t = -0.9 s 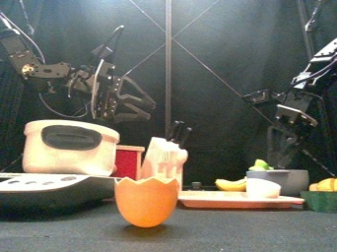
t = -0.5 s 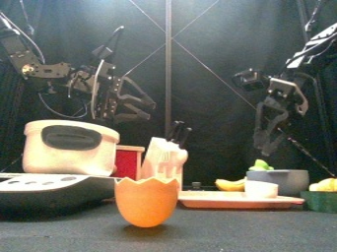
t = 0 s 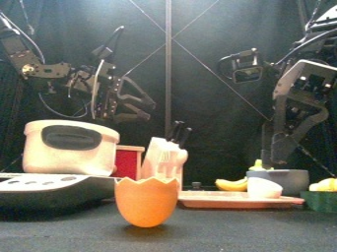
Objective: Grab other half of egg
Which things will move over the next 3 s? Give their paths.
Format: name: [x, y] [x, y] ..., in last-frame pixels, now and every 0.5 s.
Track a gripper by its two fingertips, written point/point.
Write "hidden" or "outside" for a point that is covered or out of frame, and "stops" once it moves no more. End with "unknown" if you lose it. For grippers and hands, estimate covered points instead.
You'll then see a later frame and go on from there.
white egg half: [264, 189] [263, 189] [255, 188] [248, 188] [249, 188] [253, 188] [256, 188]
right gripper: [277, 164]/[266, 167] [270, 195]/[256, 184] [267, 192]/[255, 183] [264, 188]/[253, 182] [263, 188]/[252, 183] [262, 190]/[252, 184] [261, 191]/[251, 185]

